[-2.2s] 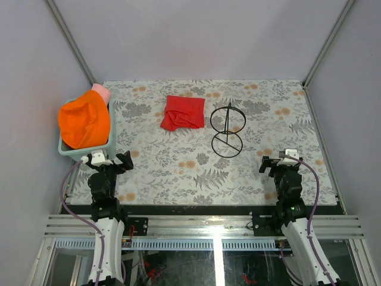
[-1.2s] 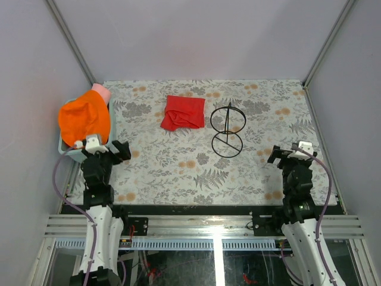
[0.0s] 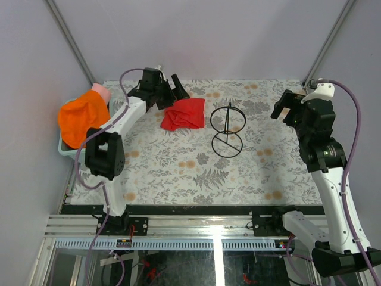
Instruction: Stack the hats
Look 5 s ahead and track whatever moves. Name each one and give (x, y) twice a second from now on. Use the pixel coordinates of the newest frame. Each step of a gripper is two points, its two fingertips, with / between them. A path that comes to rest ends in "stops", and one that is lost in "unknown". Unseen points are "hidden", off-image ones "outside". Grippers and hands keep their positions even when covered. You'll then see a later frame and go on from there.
orange bucket hat: (85, 121) (85, 121) (85, 121) (85, 121) (85, 121) (85, 121) (85, 121) (85, 121) (81, 122) (77, 123) (80, 124)
folded bright red hat: (183, 113) (183, 113) (184, 112) (181, 104) stops
robot's left gripper: (174, 104)/(189, 97) (189, 110)/(203, 103) (188, 108)/(202, 101) (172, 72)/(186, 67) (132, 65)/(152, 59) (103, 111)/(121, 103) (119, 106)/(127, 103) (116, 100)/(123, 99) (112, 107)/(118, 106) (109, 109)/(117, 107) (95, 108)/(105, 105)
robot's right gripper: (277, 103)/(301, 110) (279, 110)/(304, 115) (279, 112)/(304, 117) (278, 114)/(303, 119) (269, 108)/(293, 111) (257, 100)/(277, 106) (262, 102)/(283, 107) (263, 106)/(285, 111) (265, 107)/(287, 112) (261, 108)/(283, 114) (259, 108)/(280, 114)

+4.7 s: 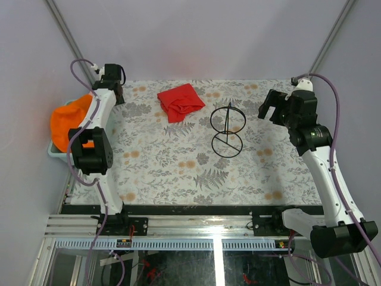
orange bucket hat: (77, 123) (82, 124) (85, 125) (120, 122) (141, 116) (143, 110) (143, 110) (143, 110) (143, 110) (145, 100) (157, 74)
pink bucket hat: hidden hidden (96, 110) (128, 107) (149, 103) (151, 99) stops
light teal plastic bin: (82, 132) (82, 132) (84, 132) (118, 128) (139, 121) (142, 115) stops
dark red hat: hidden (63, 135) (65, 135) (99, 132) (120, 125) (124, 117) hidden hidden (124, 117) hidden (124, 117)
robot's left gripper: (105, 107)/(114, 104) (97, 114)/(107, 111) (106, 120)/(110, 119) (137, 119)/(138, 119) (162, 104)/(163, 104) (161, 99)/(170, 98) (150, 104)/(162, 103) (133, 118)/(148, 118) (133, 114)/(148, 117) (133, 101)/(133, 101) (145, 59)/(145, 59)
robot's right gripper: (260, 108)/(282, 113) (258, 108)/(279, 114) (258, 108)/(279, 114) (257, 101)/(278, 107) (260, 99)/(281, 104) (260, 100)/(282, 105) (255, 103)/(277, 108) (250, 105)/(271, 109) (250, 105)/(270, 108) (251, 105)/(271, 109) (251, 107)/(272, 111)

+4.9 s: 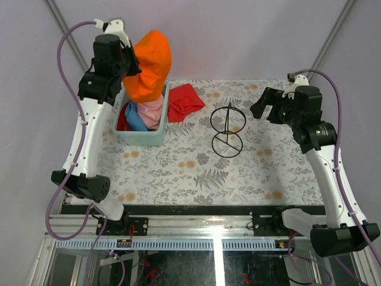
orange bucket hat: (147, 67) (198, 102) (223, 112) (227, 119) (228, 122) (230, 119) stops
robot's left gripper: (138, 62)/(138, 62) (191, 76)/(191, 76) (229, 88)/(229, 88) (225, 112)/(225, 112) (210, 99)/(216, 95) (190, 119)/(196, 114) (193, 107)/(198, 105) (193, 104)/(197, 102) (193, 104)/(197, 102) (193, 104)/(197, 102) (192, 114)/(196, 112)
robot's right gripper: (251, 107)/(271, 111) (259, 109)/(281, 114) (272, 116)/(294, 124) (272, 117)/(295, 125) (253, 123)/(271, 129) (253, 114)/(263, 122) (264, 109)/(266, 114) (255, 106)/(253, 111) (252, 111)/(251, 114) (251, 113)/(251, 113) (252, 111)/(252, 111)

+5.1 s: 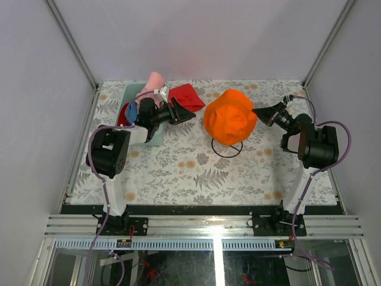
orange bucket hat: (230, 117) (231, 116) (232, 115) (232, 114) (231, 115) (231, 115) (232, 114) (230, 121) (227, 127) stops
pink bucket hat: (151, 98) (152, 98) (148, 94) (144, 92) stops
light teal plastic bin: (142, 115) (142, 114) (136, 109) (131, 104) stops
blue hat: (135, 116) (136, 114) (129, 110) (124, 105) stops
dark red hat: (124, 117) (126, 116) (119, 111) (113, 105) stops
robot's left gripper: (192, 117)/(195, 114) (202, 114)/(203, 114) (198, 112)/(200, 112) (177, 103)/(181, 102) (195, 112)/(199, 113) (205, 127)/(209, 126) (204, 126)/(208, 124) (201, 122)/(204, 120) (198, 127)/(201, 125) (203, 123)/(206, 121) (205, 122)/(205, 122)
robot's right gripper: (252, 109)/(252, 109) (253, 106)/(253, 106) (254, 100)/(254, 100) (254, 99)/(254, 99) (253, 101)/(253, 101) (252, 101)/(252, 101) (253, 96)/(253, 96) (249, 113)/(249, 113) (249, 119)/(249, 119) (249, 122)/(249, 122) (249, 123)/(249, 123)

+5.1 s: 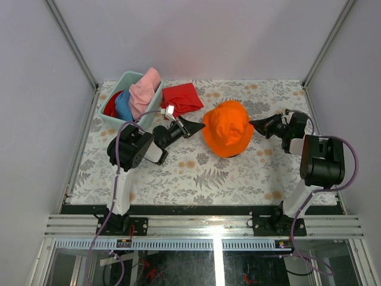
robot's left gripper: (204, 124)/(204, 124) (202, 127)/(202, 127) (202, 127)/(202, 127) (203, 130)/(203, 130) (201, 132)/(202, 130) (189, 130)/(191, 127) (182, 96)/(189, 91) (131, 87)/(143, 79) (125, 94)/(137, 89) (131, 98)/(141, 93) (137, 93)/(137, 93)
robot's right gripper: (249, 122)/(249, 122) (251, 126)/(251, 126) (251, 127)/(251, 127) (254, 125)/(254, 125) (256, 123)/(257, 128) (260, 122)/(263, 129) (264, 119)/(268, 129) (267, 108)/(273, 119) stops

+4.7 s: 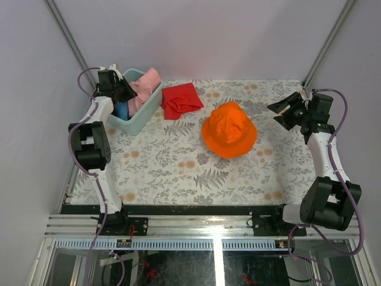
pink bucket hat: (143, 91) (141, 88) (164, 62) (193, 58) (215, 69) (222, 73) (220, 74) (218, 76) (217, 83) (216, 94) (218, 109)
blue hat: (123, 104) (123, 104) (128, 102) stops
robot's left gripper: (136, 94)/(137, 93) (135, 81)/(135, 81) (138, 34)/(138, 34) (188, 40)/(188, 40) (208, 50)/(208, 50) (213, 51)/(213, 51) (215, 50)/(215, 50) (209, 49)/(209, 49) (207, 66)/(207, 66) (195, 73)/(195, 73) (201, 89)/(201, 89)
robot's right gripper: (269, 106)/(275, 117) (269, 106)/(275, 117) (268, 107)/(273, 117) (265, 89)/(268, 93) (257, 77)/(257, 71) (252, 68)/(251, 62) (241, 72)/(241, 71) (239, 72)/(239, 72) (237, 75)/(237, 75) (232, 83)/(232, 83) (238, 101)/(238, 101)

